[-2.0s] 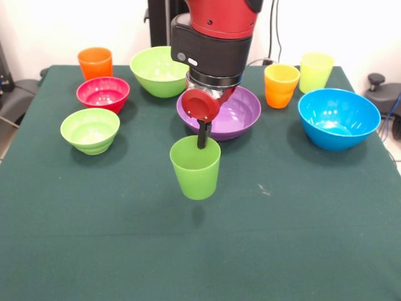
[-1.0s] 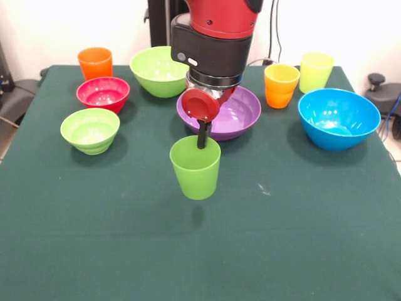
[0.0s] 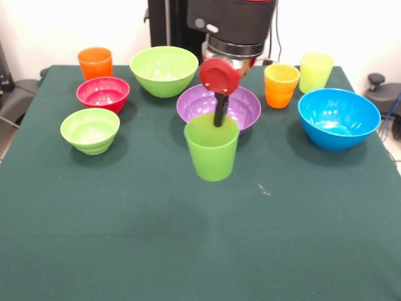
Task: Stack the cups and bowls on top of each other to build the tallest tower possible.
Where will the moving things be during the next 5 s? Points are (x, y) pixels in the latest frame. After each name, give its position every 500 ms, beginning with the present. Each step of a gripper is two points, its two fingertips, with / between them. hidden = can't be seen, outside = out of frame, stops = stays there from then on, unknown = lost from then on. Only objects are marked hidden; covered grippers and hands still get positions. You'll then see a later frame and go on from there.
green cup: (212, 147) (228, 145) (221, 146) (208, 148) (206, 153) (200, 155) (197, 162) (200, 171) (202, 168) (199, 165) (196, 168)
gripper: (222, 122)/(222, 122) (238, 120)/(238, 120) (231, 121)/(231, 121) (217, 122)/(217, 122) (217, 130)/(217, 130) (209, 132)/(209, 132) (205, 138)/(205, 138) (210, 147)/(210, 147) (210, 144)/(210, 144) (205, 141)/(205, 141) (202, 145)/(202, 145)

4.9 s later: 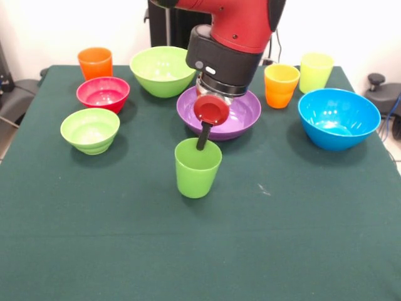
green cup: (197, 167) (191, 169) stops
gripper: (202, 145)/(202, 145) (196, 147)/(196, 147) (194, 147)/(194, 147) (194, 145)/(193, 148) (194, 140)/(188, 153) (192, 141)/(186, 153) (194, 141)/(187, 153) (198, 141)/(193, 153) (202, 141)/(196, 153) (207, 139)/(201, 151) (209, 130)/(202, 142)

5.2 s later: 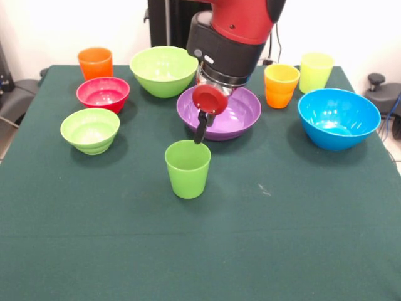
gripper: (209, 126)/(201, 138) (209, 115)/(200, 128) (210, 112)/(201, 126) (215, 117)/(206, 130) (210, 117)/(201, 130) (202, 115)/(192, 128) (200, 101)/(191, 114) (213, 89)/(205, 102) (212, 94)/(205, 106) (212, 99)/(205, 110) (213, 99)/(206, 111)

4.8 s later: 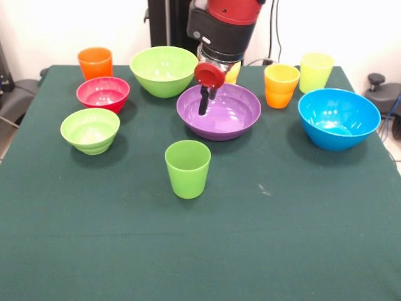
gripper: (213, 99)/(206, 110) (214, 101)/(207, 112) (216, 103)/(209, 114) (242, 98)/(234, 109) (272, 96)/(264, 106) (274, 101)/(263, 110) (274, 106)/(261, 115) (297, 117)/(282, 125) (321, 131)/(305, 140) (328, 128)/(311, 136) (332, 120)/(317, 128)

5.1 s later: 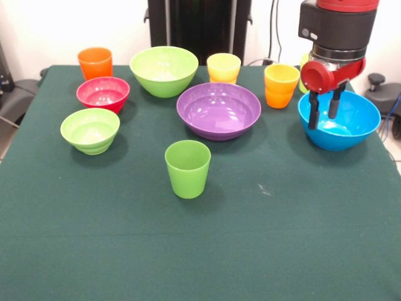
blue bowl: (338, 119) (338, 119) (338, 119) (338, 119) (339, 118) (341, 118) (347, 117) (350, 117) stops
gripper: (332, 118)/(318, 127) (327, 118)/(313, 126) (317, 119)/(304, 127) (306, 123)/(292, 132) (299, 127)/(286, 136) (296, 125)/(283, 134) (302, 122)/(290, 131) (308, 120)/(296, 129) (309, 122)/(298, 131) (301, 127)/(290, 135) (293, 120)/(281, 128)

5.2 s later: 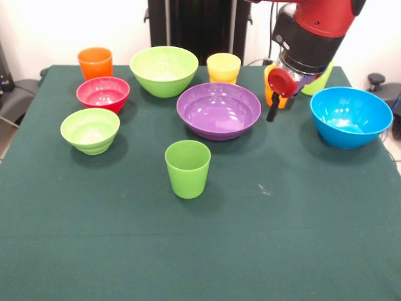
gripper: (287, 109)/(274, 118) (296, 96)/(282, 106) (319, 93)/(305, 104) (342, 90)/(329, 101) (352, 88)/(339, 100) (354, 93)/(342, 104) (351, 97)/(339, 108) (344, 102)/(334, 113) (336, 111)/(326, 122) (330, 114)/(320, 125) (327, 119)/(318, 130)

